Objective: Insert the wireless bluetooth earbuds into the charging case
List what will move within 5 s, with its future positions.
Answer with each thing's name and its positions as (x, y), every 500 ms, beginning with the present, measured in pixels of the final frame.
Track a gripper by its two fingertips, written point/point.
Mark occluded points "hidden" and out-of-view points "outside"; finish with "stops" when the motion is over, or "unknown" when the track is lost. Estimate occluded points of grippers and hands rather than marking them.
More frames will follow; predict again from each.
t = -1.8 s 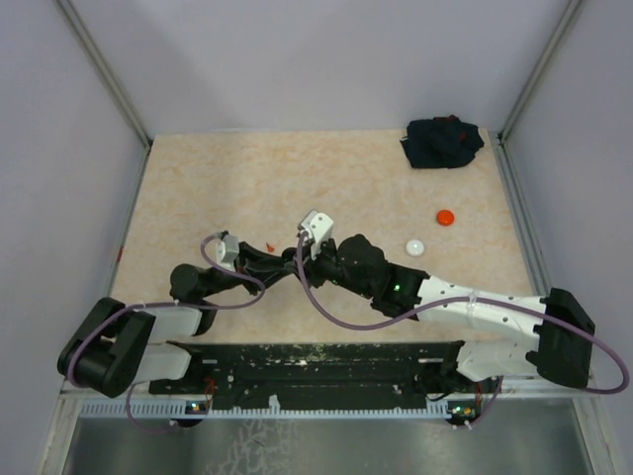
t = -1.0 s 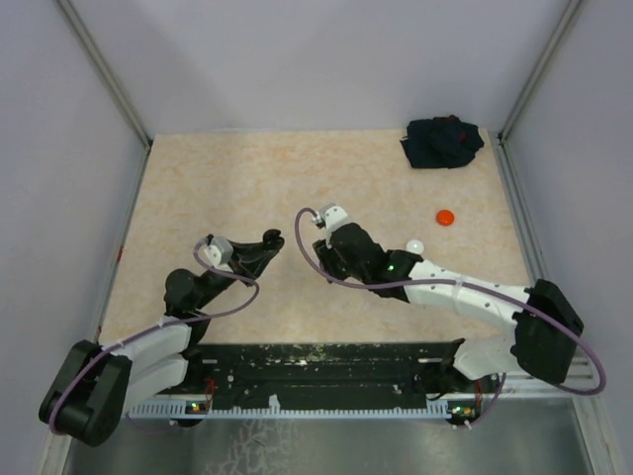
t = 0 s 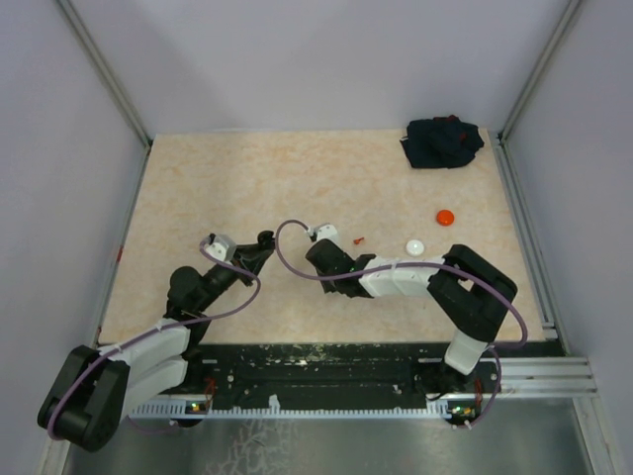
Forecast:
robot's right gripper: (327, 279)/(334, 276) (332, 274)/(339, 271) (329, 274)/(337, 266) (321, 272)/(327, 265) (323, 274)/(328, 268) (327, 270)/(330, 267) (364, 255)/(367, 252) (369, 263)/(371, 261) (360, 271)/(365, 267) (347, 277)/(353, 272) (368, 270)/(375, 267)

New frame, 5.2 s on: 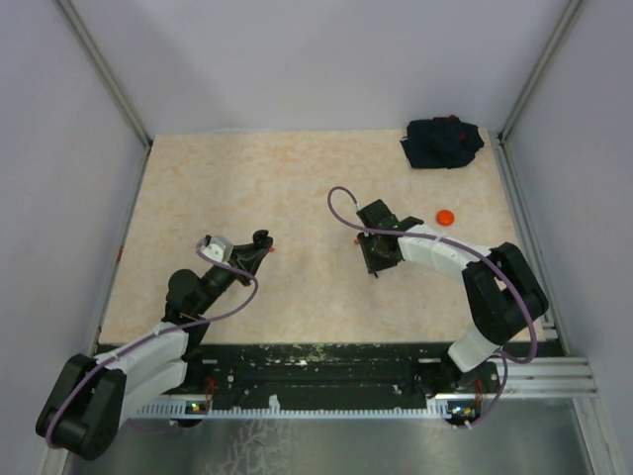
black round charging case: (262, 238) (263, 239) (263, 239) (263, 239) (263, 240) (265, 241) (268, 244) (271, 246) (274, 247) (280, 250) (286, 248)
robot's left gripper: (263, 244)/(268, 247) (264, 245)/(269, 249) (265, 245)/(269, 249) (265, 245)/(269, 249) (265, 246)/(269, 249) (266, 247)/(270, 250) (269, 249)/(273, 253) (271, 250)/(275, 254) (273, 252)/(277, 256) (280, 256)/(283, 260) (286, 255)/(288, 260)
robot's right gripper: (370, 270)/(378, 268) (368, 271)/(375, 269) (371, 270)/(375, 269) (367, 273)/(375, 271) (370, 266)/(375, 265) (373, 273)/(379, 271) (371, 270)/(378, 268) (371, 274)/(377, 272) (369, 273)/(373, 272) (366, 268)/(370, 267) (345, 255)/(348, 253)

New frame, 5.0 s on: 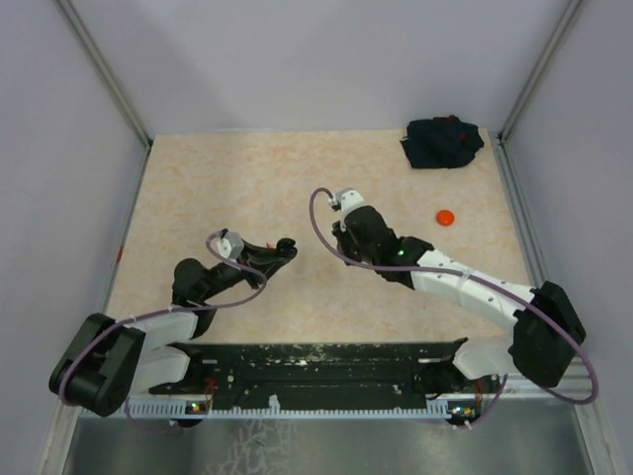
robot's right gripper: (339, 247)/(343, 245) (318, 228)/(322, 225) (303, 236)/(306, 232) (297, 236)/(300, 232) (294, 237)/(297, 233) (293, 237)/(295, 233) (293, 238)/(295, 234) (291, 240)/(294, 236) (290, 240)/(292, 236) (286, 247)/(288, 241) (285, 258)/(292, 240)

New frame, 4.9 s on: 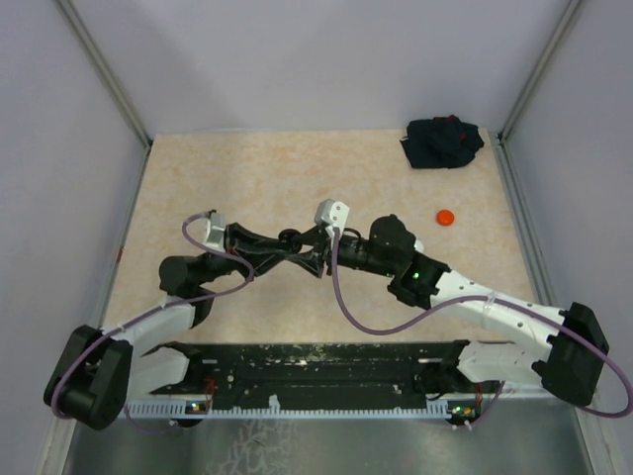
black round charging case: (290, 239) (287, 235) (287, 234) (287, 234) (288, 236) (292, 243) (294, 245) (295, 248) (297, 248) stops
robot's right gripper: (285, 256)/(291, 241) (297, 253)/(310, 234) (290, 245)/(310, 224) (287, 239)/(309, 222) (304, 230)/(325, 211) (294, 249)/(308, 225) (289, 260)/(295, 241) (293, 258)/(296, 238) (303, 262)/(306, 241) (303, 260)/(305, 246) (302, 259)/(303, 251)

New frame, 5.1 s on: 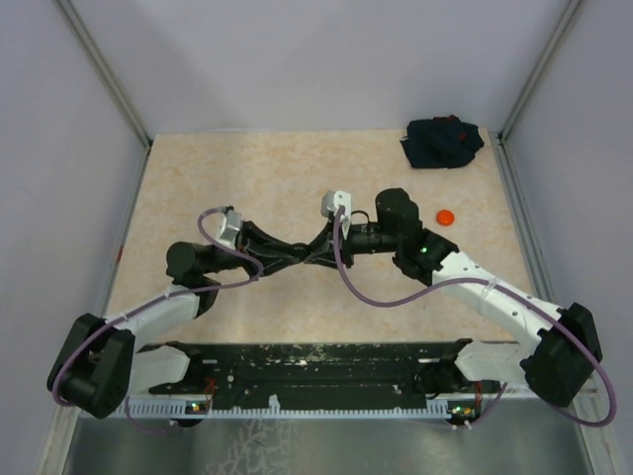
black round charging case: (300, 251) (303, 246) (325, 241) (356, 252) (388, 262) (404, 267) stops
robot's left gripper: (301, 251)/(301, 258) (299, 239)/(301, 256) (273, 225)/(291, 246) (255, 227)/(281, 240) (247, 230)/(275, 241) (246, 234)/(274, 243) (242, 235)/(270, 242) stops
robot's right gripper: (302, 259)/(303, 252) (304, 253)/(305, 246) (330, 246)/(335, 242) (386, 259)/(391, 260) (396, 270)/(400, 273) (401, 265)/(417, 273) (415, 219)/(439, 228) (427, 210)/(451, 217) (430, 215)/(452, 221) (431, 215)/(453, 221) (429, 203)/(451, 210)

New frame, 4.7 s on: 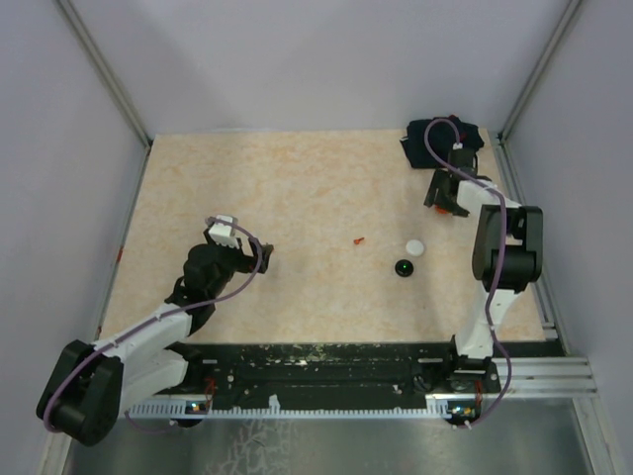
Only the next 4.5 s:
orange round charging case: (443, 207) (441, 205) (437, 205) hidden (340, 222) (328, 228) (315, 234) (310, 233) stops
robot's left gripper: (242, 239)/(271, 245) (243, 239)/(271, 245) (245, 240)/(273, 246) (255, 240)/(281, 247) (269, 229)/(291, 238) (276, 219)/(294, 227) (287, 230)/(300, 234) (298, 238)/(304, 240) (301, 238)/(305, 239) (304, 242)/(304, 242)
robot's right gripper: (431, 207)/(453, 213) (429, 202)/(449, 209) (430, 202)/(447, 208) (402, 208)/(417, 210) (353, 217)/(367, 210) (322, 236)/(333, 223) (308, 244)/(318, 228) (304, 243)/(314, 226) (300, 243)/(310, 226) (300, 247)/(311, 230)

